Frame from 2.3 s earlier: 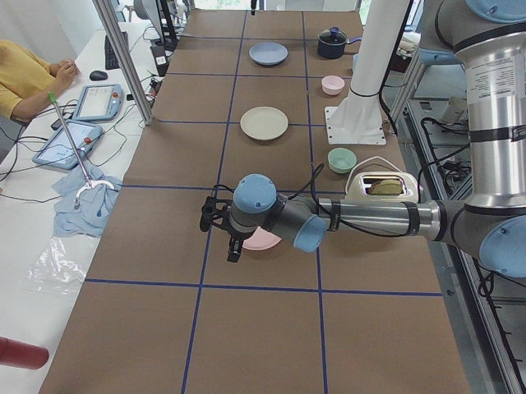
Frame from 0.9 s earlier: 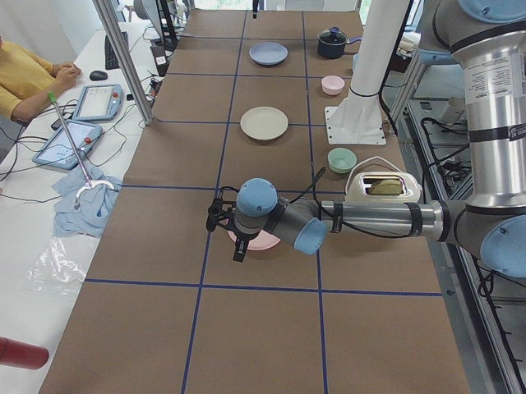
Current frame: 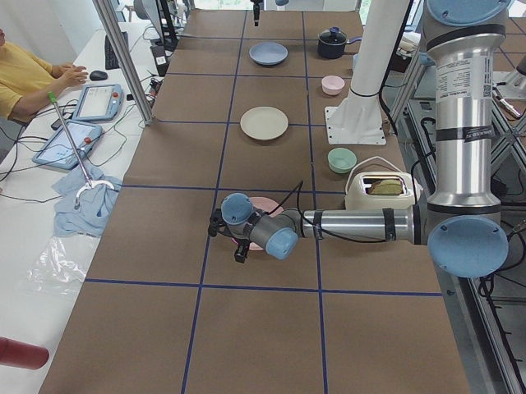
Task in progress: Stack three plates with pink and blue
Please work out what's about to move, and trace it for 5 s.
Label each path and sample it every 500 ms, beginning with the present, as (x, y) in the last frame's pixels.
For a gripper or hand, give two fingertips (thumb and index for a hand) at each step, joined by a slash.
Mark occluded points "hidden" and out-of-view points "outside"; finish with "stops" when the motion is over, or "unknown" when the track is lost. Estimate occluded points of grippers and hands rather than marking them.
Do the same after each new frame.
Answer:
pink plate: (256, 223) (256, 223) (256, 223) (257, 222) (258, 220) (256, 195) (254, 163) (257, 145) (261, 131) (266, 117) (266, 117)
left gripper: (240, 262)/(242, 251) (240, 261)/(242, 251) (240, 261)/(242, 251) (241, 259)/(243, 251) (242, 256)/(244, 250) (241, 227)/(243, 222) (240, 189)/(241, 185) (243, 168)/(245, 165) (249, 152)/(250, 149) (254, 136)/(255, 133) (254, 136)/(255, 133)
hand on the right: (79, 68)/(87, 70) (85, 69)/(95, 71) (92, 70)/(104, 73) (86, 67)/(96, 68) (75, 63)/(82, 62) stops

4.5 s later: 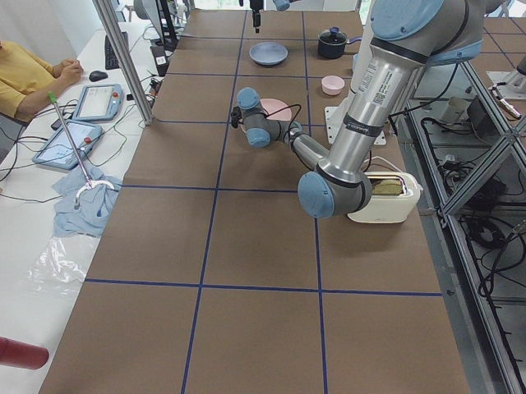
blue plate: (268, 53) (268, 53) (268, 53) (268, 53) (268, 53) (268, 53) (268, 54) (266, 55) (265, 56) (262, 70) (258, 86)
left gripper: (255, 135)/(256, 132) (254, 136)/(255, 133) (253, 136)/(254, 133) (252, 137)/(253, 132) (251, 138)/(252, 131) (249, 136)/(251, 128) (248, 133)/(250, 125) (248, 133)/(249, 124) (247, 132)/(249, 123) (245, 138)/(247, 130) (242, 147)/(244, 138)
right gripper: (257, 33)/(257, 30) (257, 33)/(257, 30) (257, 33)/(257, 30) (257, 33)/(257, 30) (257, 34)/(257, 30) (260, 38)/(260, 34) (263, 42)/(263, 39) (263, 44)/(263, 41) (263, 46)/(264, 44) (263, 59)/(264, 57) (262, 76)/(263, 74)

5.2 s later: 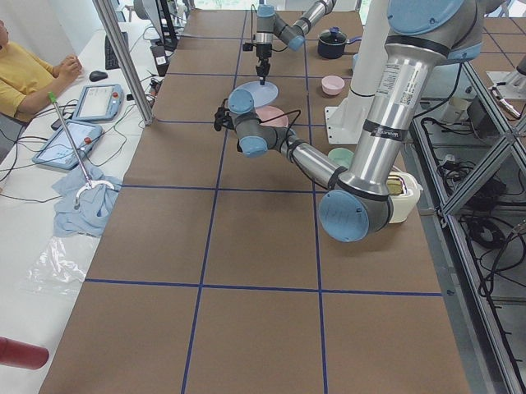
blue plate: (256, 94) (259, 101) (263, 107) (266, 113) (265, 116) (264, 119) stops
left gripper: (240, 151)/(242, 142) (240, 152)/(242, 143) (239, 152)/(242, 143) (239, 155)/(241, 146) (235, 166)/(239, 157) (232, 178)/(236, 168) (224, 206)/(230, 195) (213, 245)/(221, 233) (212, 265)/(221, 252) (218, 273)/(226, 259) (217, 272)/(226, 258)
right gripper: (262, 85)/(263, 82) (266, 90)/(267, 88) (270, 96)/(271, 93) (272, 98)/(273, 96) (264, 87)/(265, 83) (257, 76)/(258, 71) (255, 55)/(256, 51) (257, 29)/(258, 26) (257, 18)/(258, 15) stops
hand on the left: (68, 61)/(76, 58) (68, 60)/(76, 58) (68, 60)/(76, 57) (68, 59)/(76, 57) (68, 59)/(76, 57) (68, 59)/(76, 57) (54, 55)/(59, 50) (31, 47)/(33, 40) (15, 42)/(15, 33) (4, 38)/(2, 28) (3, 38)/(1, 29)
hand on the right: (70, 61)/(77, 58) (70, 60)/(77, 58) (70, 60)/(77, 58) (70, 60)/(77, 58) (70, 60)/(78, 58) (71, 60)/(78, 58) (71, 62)/(79, 62) (72, 66)/(79, 68) stops

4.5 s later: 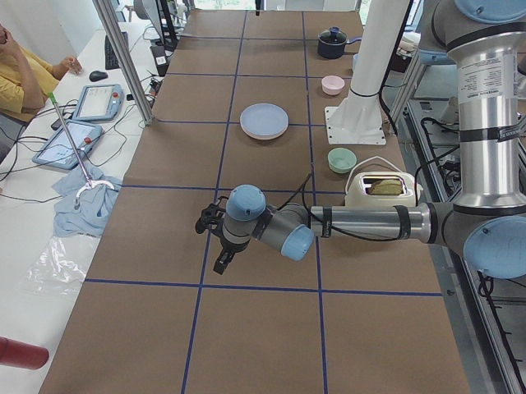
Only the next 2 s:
hand on the left: (3, 38)/(1, 28) (3, 38)/(1, 29) (3, 38)/(1, 29) (5, 38)/(9, 30) (7, 38)/(17, 31)

